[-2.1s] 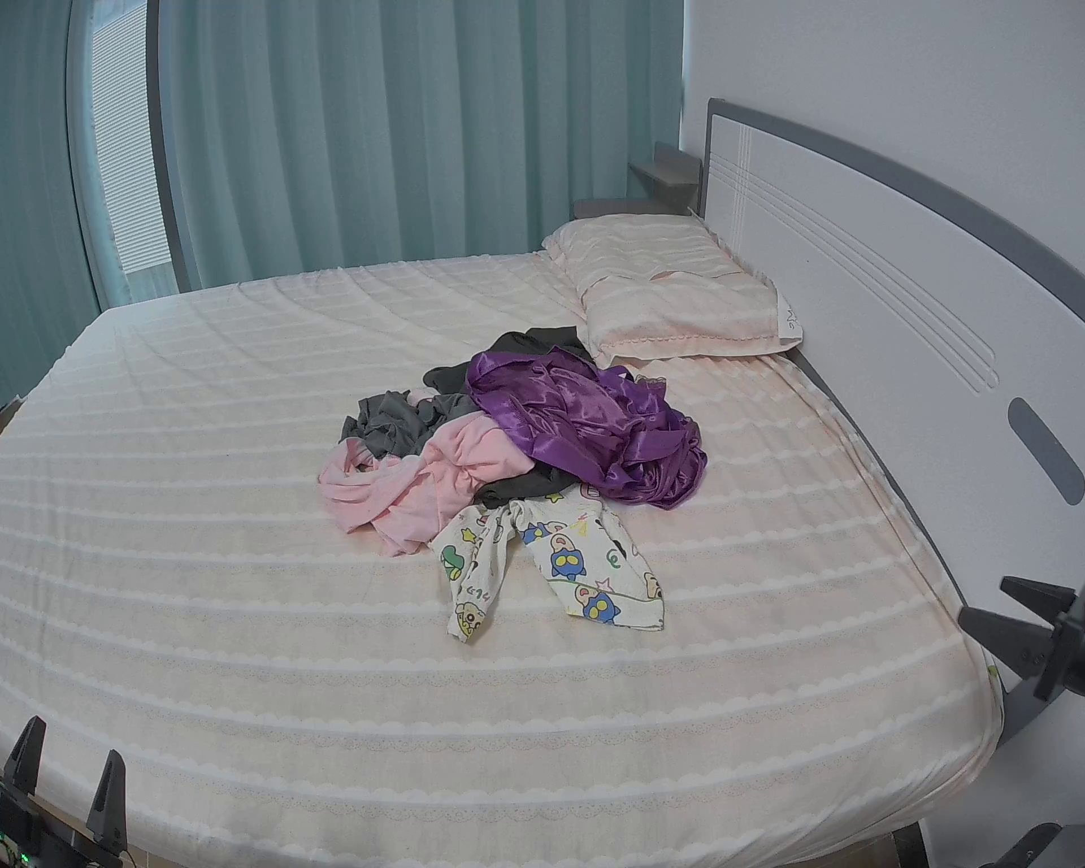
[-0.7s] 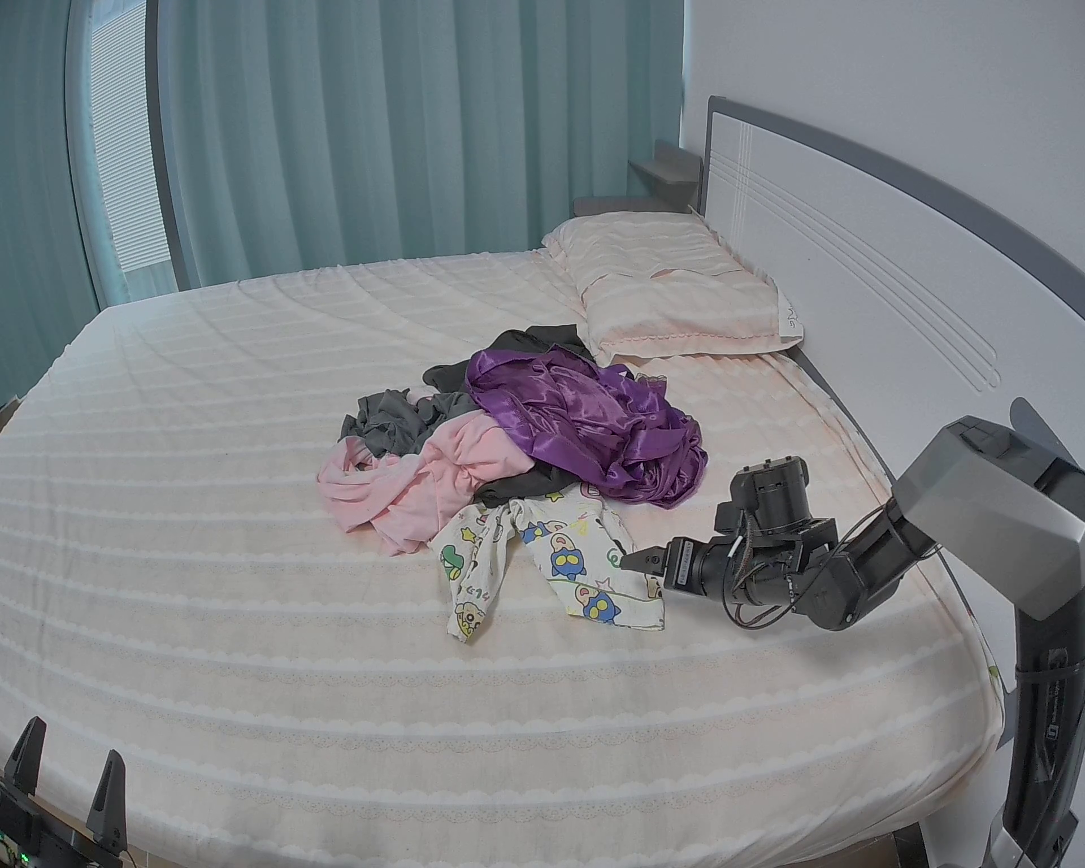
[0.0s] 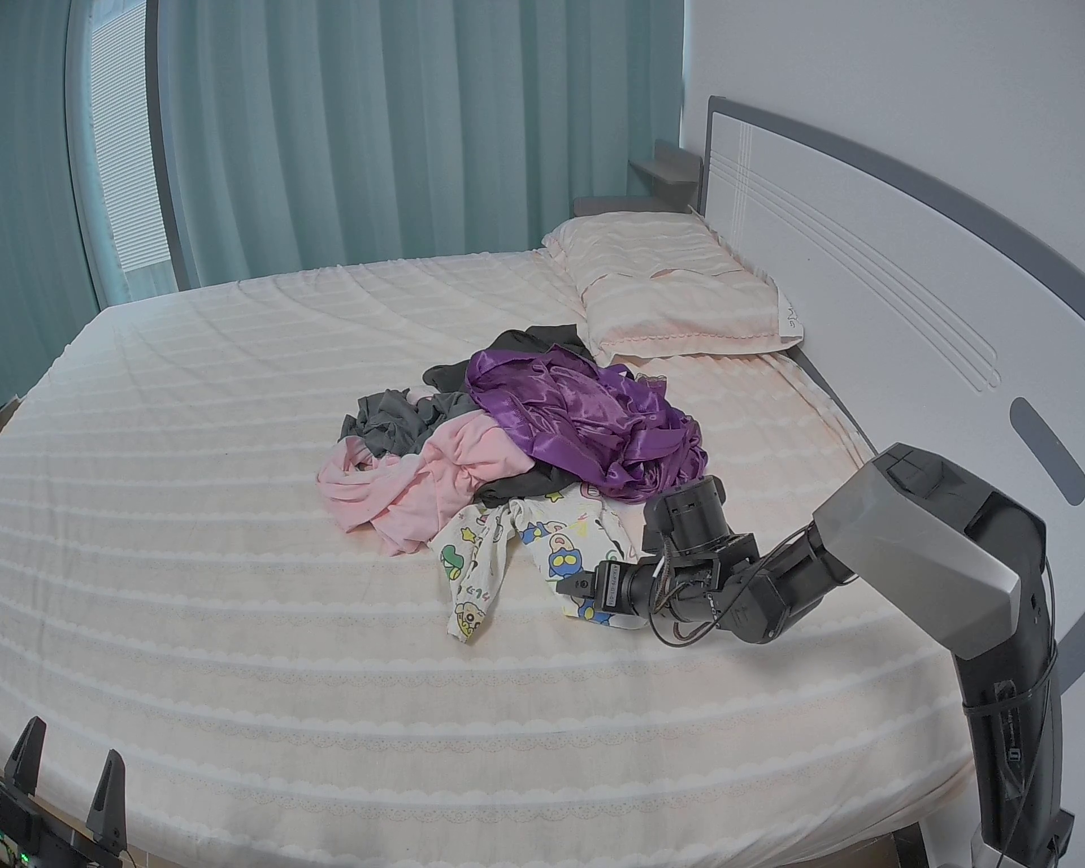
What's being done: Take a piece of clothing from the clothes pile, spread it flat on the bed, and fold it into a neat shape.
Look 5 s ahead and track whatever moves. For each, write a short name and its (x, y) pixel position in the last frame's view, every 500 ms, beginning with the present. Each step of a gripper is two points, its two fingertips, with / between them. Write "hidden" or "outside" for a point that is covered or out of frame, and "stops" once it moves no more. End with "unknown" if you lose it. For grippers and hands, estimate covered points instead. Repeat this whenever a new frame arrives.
white cartoon-print pajama shirt: (546, 539) (539, 537) (548, 542) (580, 556) (622, 560) (648, 560) (669, 558) (691, 556) (692, 561) (694, 544) (680, 528)
robot's left gripper: (41, 720)/(114, 752) (41, 721)/(114, 752) (41, 720)/(114, 753) (11, 661)/(81, 714) (146, 611)/(223, 677) (347, 602)/(436, 653) (467, 636)/(555, 670) (475, 636)/(556, 660) (513, 644)/(517, 644) (461, 554)/(467, 553) (364, 347)/(370, 344)
robot's right gripper: (564, 585)/(630, 596) (595, 595)/(600, 595) (620, 604)/(625, 605) (675, 625)/(680, 626) (782, 555)/(784, 556) (852, 505)/(851, 507) (894, 465)/(892, 467) (903, 452)/(901, 454) (888, 463)/(886, 465) (877, 441)/(876, 444) (883, 252)/(881, 257)

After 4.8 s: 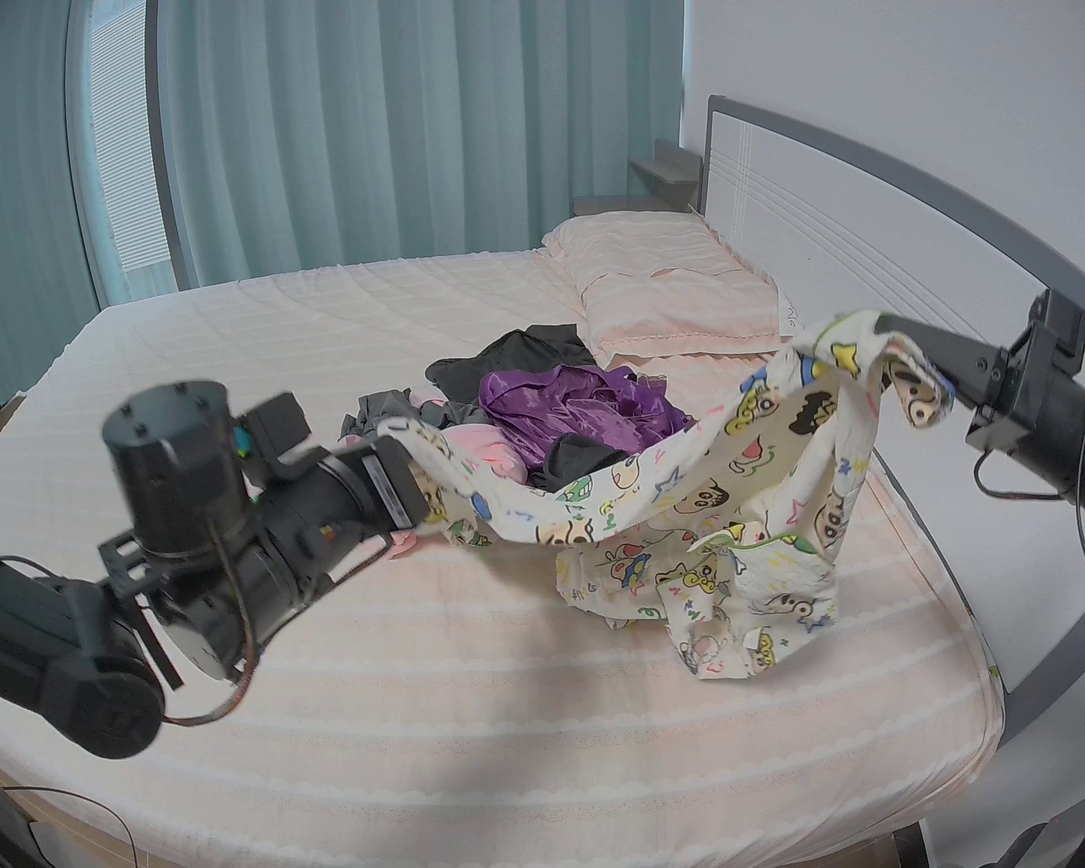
white cartoon-print pajama shirt: (702, 512) (648, 553) (627, 587) (624, 580) (624, 573) (630, 562) (641, 553) (637, 563) (648, 573) (662, 582) (674, 569)
robot's left gripper: (411, 434)/(417, 432) (370, 426)/(376, 423) (438, 535)/(444, 532) (437, 577)/(443, 574) (420, 573)/(425, 570) (399, 554)/(405, 551) (379, 537)/(384, 534) (362, 528)/(367, 524) (356, 531)/(361, 528) (374, 565)/(379, 563) (321, 533)/(325, 529)
robot's right gripper: (882, 317)/(882, 322) (818, 359)/(818, 363) (736, 410)/(738, 414) (749, 424)/(750, 428) (760, 422)/(761, 426) (762, 408)/(763, 413) (752, 392)/(753, 396) (771, 363)/(771, 368) (786, 355)/(786, 360) (823, 393)/(823, 398) (953, 366)/(947, 370)

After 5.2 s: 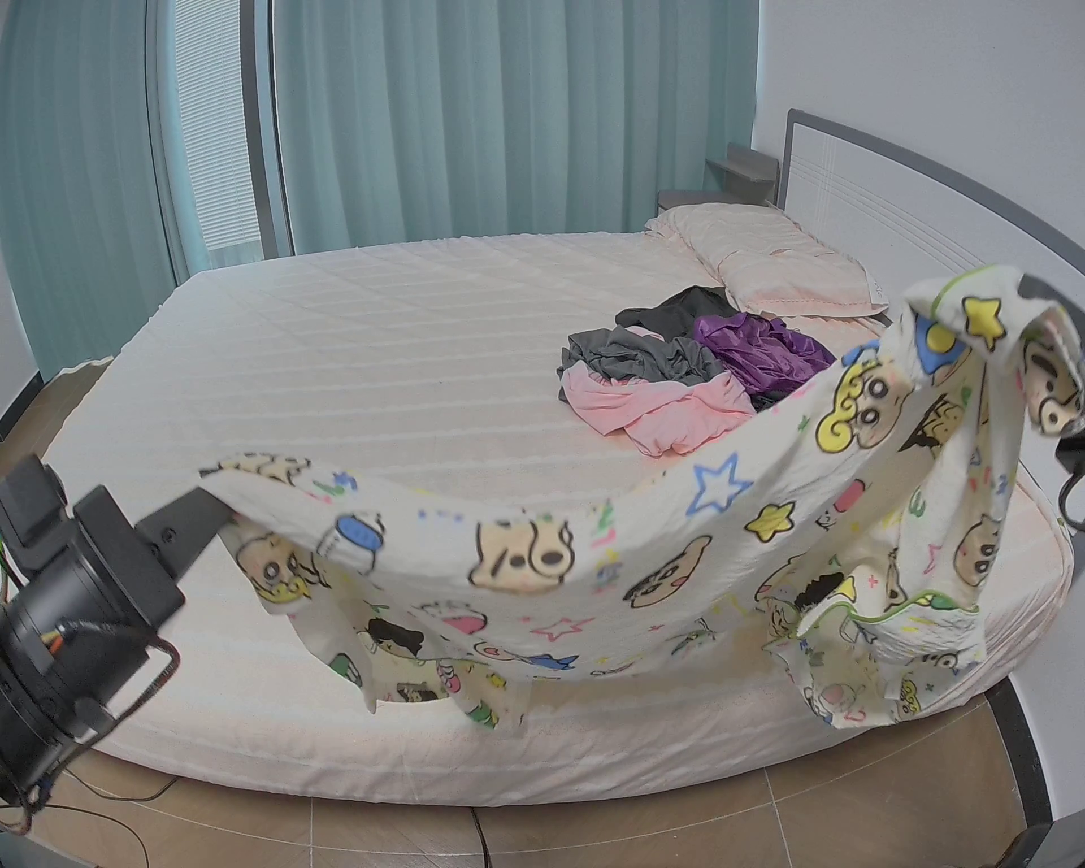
white cartoon-print pajama shirt: (678, 563) (619, 500) (573, 522) (587, 567) (589, 578) (599, 573) (619, 578) (634, 604) (639, 633) (643, 662) (644, 668)
robot's left gripper: (257, 473)/(260, 469) (204, 341)/(208, 334) (271, 359)/(275, 354) (313, 389)/(318, 384) (312, 417)/(316, 413) (294, 414)/(299, 410) (327, 426)/(332, 422) (377, 433)/(382, 429) (412, 471)/(416, 468) (375, 500)/(436, 457) (344, 511)/(405, 466)
robot's right gripper: (1025, 277)/(1018, 283) (945, 106)/(942, 114) (800, 224)/(801, 230) (775, 255)/(776, 261) (769, 272)/(770, 277) (774, 269)/(776, 274) (785, 274)/(787, 279) (781, 317)/(782, 322) (757, 378)/(759, 382) (732, 376)/(769, 423) (752, 433)/(792, 476)

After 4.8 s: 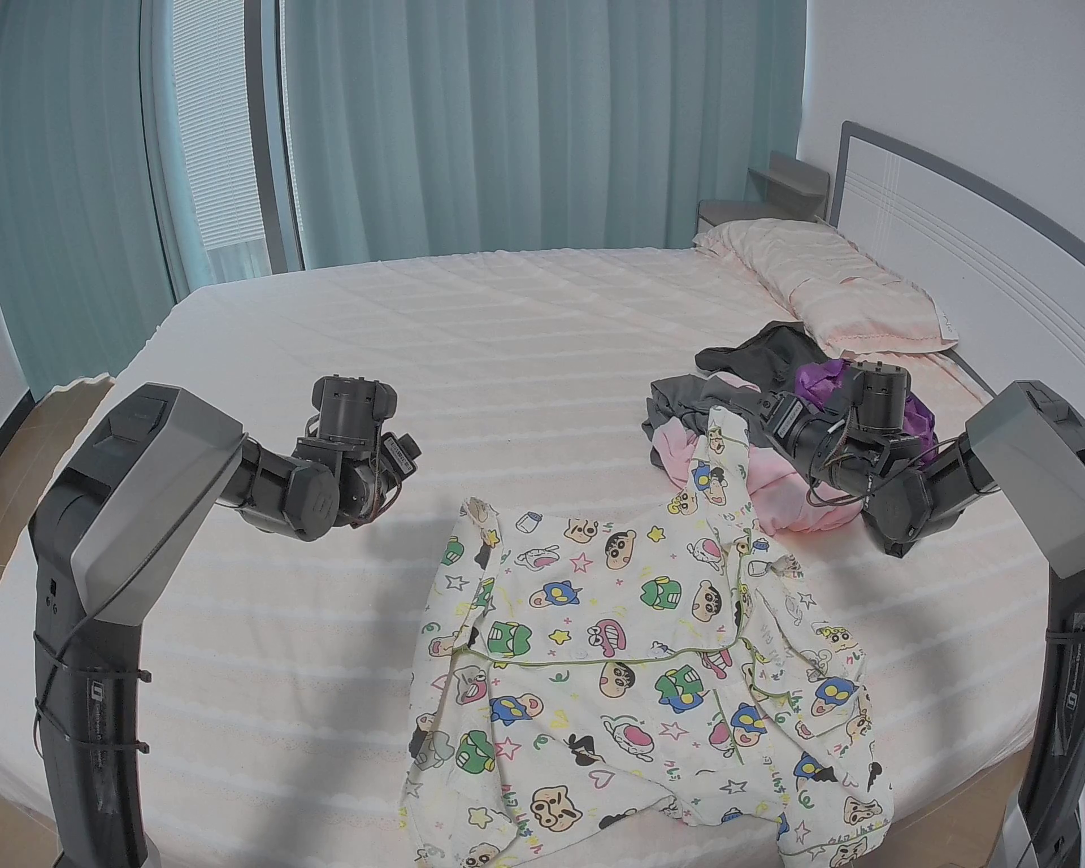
robot's left gripper: (351, 496)/(411, 452) (335, 566)/(397, 516) (334, 610)/(390, 545) (342, 625)/(400, 561) (342, 629)/(399, 564) (344, 640)/(401, 578) (359, 630)/(416, 568) (422, 611)/(494, 569) (423, 616)/(501, 596) (337, 595)/(407, 573) (273, 585)/(333, 552)
robot's right gripper: (738, 401)/(778, 446) (783, 509)/(822, 545) (799, 569)/(836, 599) (799, 599)/(820, 617) (853, 602)/(855, 604) (907, 589)/(908, 590) (904, 569)/(929, 611) (892, 567)/(915, 613) stops

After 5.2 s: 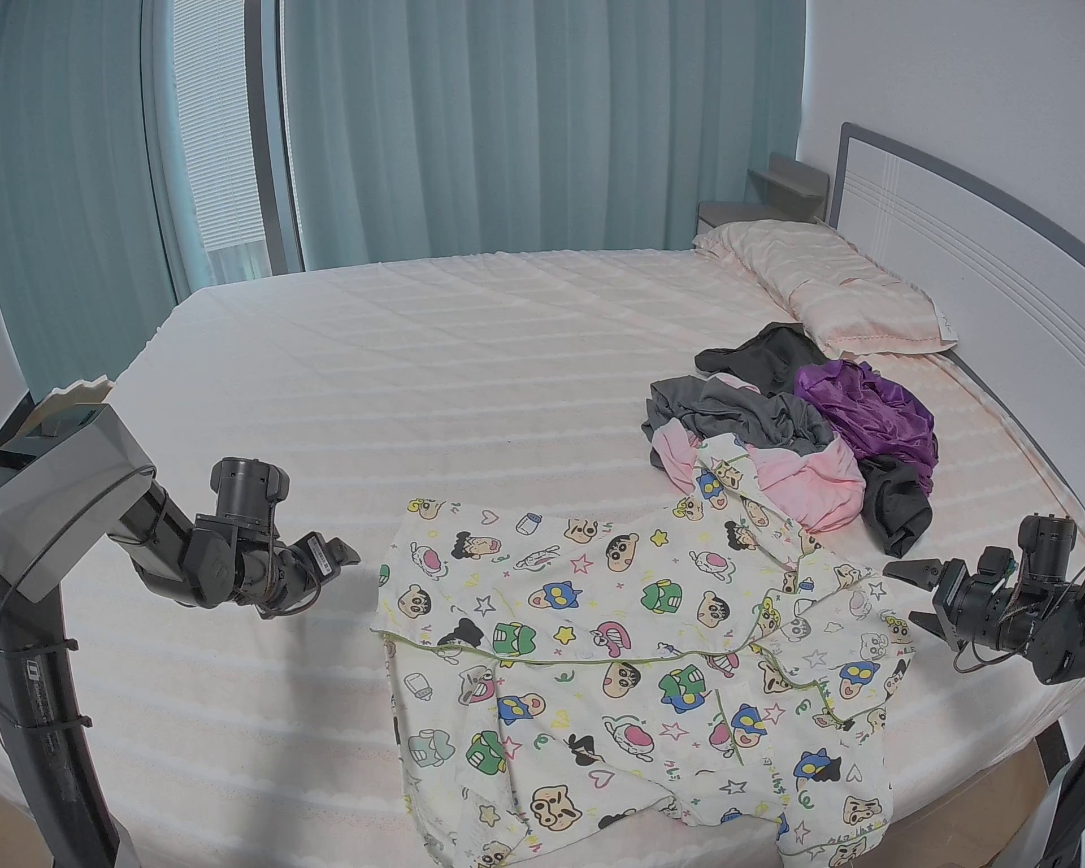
white cartoon-print pajama shirt: (643, 661) (643, 661) (641, 662) (622, 662) (592, 661) (573, 660) (556, 660) (552, 650) (551, 638) stops
robot's left gripper: (295, 598)/(353, 560) (352, 634)/(411, 599) (381, 646)/(419, 626) (353, 626)/(356, 624) (302, 626)/(305, 624) (260, 602)/(263, 599) (247, 629)/(298, 592) (254, 701)/(305, 659) (286, 740)/(343, 695) (306, 754)/(379, 730) (334, 768)/(367, 754)

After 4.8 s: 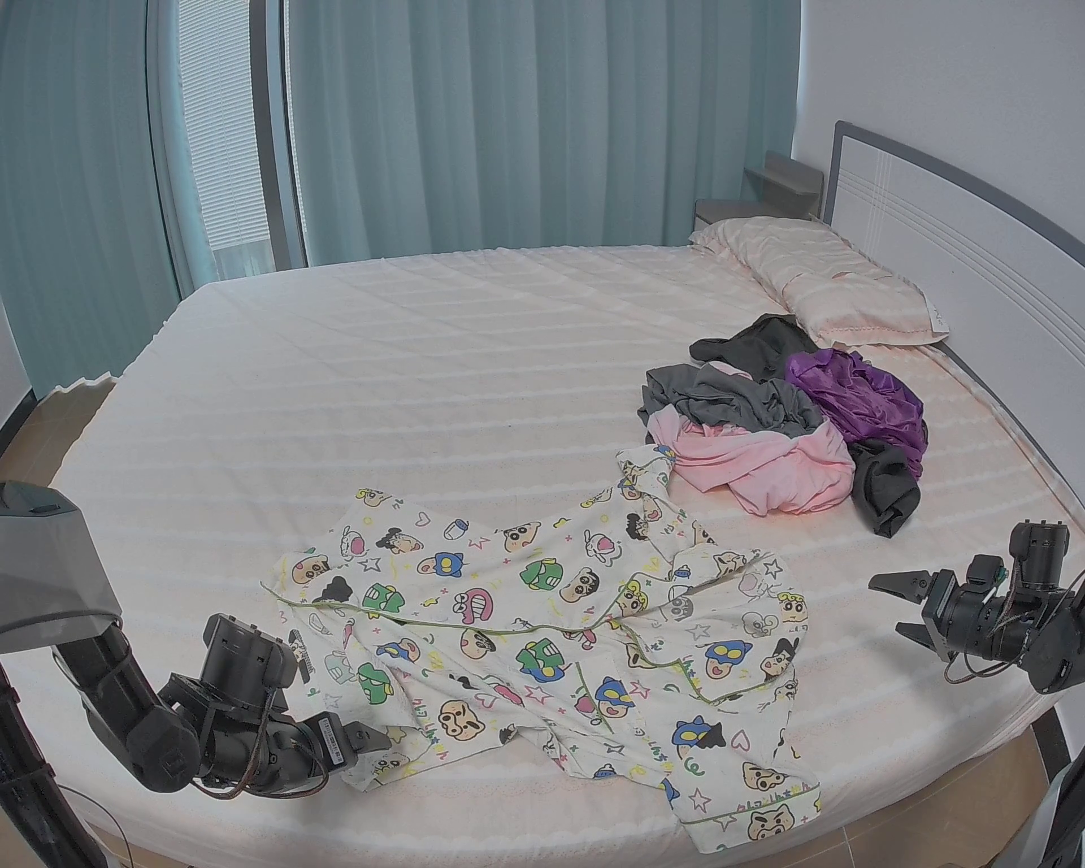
white cartoon-print pajama shirt: (551, 636) (549, 637) (541, 644) (537, 649) (534, 654) (534, 654) (534, 656) (537, 661) (540, 666) stops
robot's left gripper: (317, 771)/(387, 744) (337, 775)/(341, 773) (289, 797)/(293, 796) (257, 793)/(261, 792) (248, 792)/(252, 791) (253, 794)/(256, 793) (256, 796)/(259, 795) (256, 815)/(259, 815) (238, 832)/(273, 827) (205, 799)/(264, 772) (252, 752)/(299, 692)
robot's right gripper: (874, 581)/(899, 625) (875, 581)/(900, 625) (875, 580)/(901, 624) (874, 581)/(900, 625) (833, 645)/(868, 672) (775, 770)/(821, 757) (775, 805)/(782, 802) (802, 852)/(805, 851) (817, 854)/(827, 849) (801, 842)/(852, 818) (806, 828)/(853, 808)

